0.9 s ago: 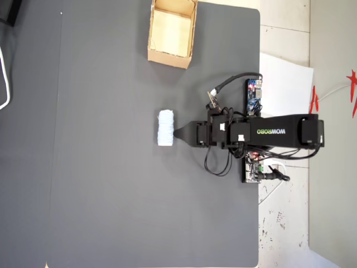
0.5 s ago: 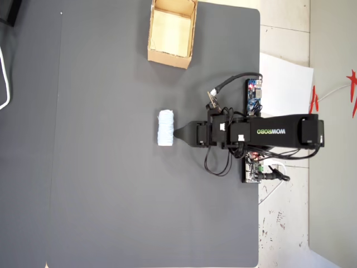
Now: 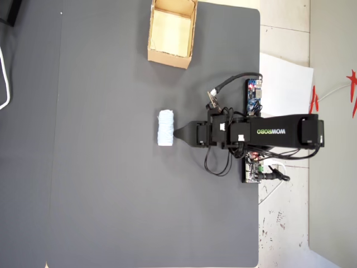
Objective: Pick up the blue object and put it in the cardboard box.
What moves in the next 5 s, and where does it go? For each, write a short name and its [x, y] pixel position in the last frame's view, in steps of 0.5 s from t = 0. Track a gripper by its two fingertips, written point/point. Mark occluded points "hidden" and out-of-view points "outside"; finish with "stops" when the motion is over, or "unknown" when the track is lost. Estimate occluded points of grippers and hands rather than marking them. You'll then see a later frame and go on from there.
light blue spool of thread: [166, 128] [166, 128] [166, 128] [166, 128] [166, 128] [166, 128] [165, 115] [163, 83] [165, 49] [167, 24] [171, 33]
gripper: [176, 133]/[171, 131] [176, 133]/[171, 131] [175, 133]/[170, 131] [172, 131]/[167, 130] [165, 131]/[155, 130] [155, 130]/[146, 128] [146, 122]/[140, 120] [141, 97]/[138, 93] [159, 22]/[156, 15] [165, 14]/[161, 1] [157, 41]/[153, 32]

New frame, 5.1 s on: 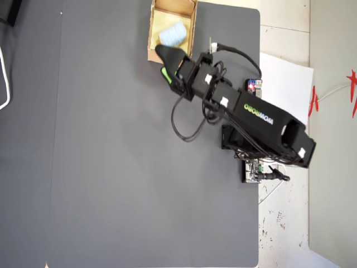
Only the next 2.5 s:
gripper: [153, 55]/[149, 47] [158, 119]/[155, 117] [171, 131]/[165, 129] [175, 134]/[170, 131] [176, 132]/[171, 129] unknown

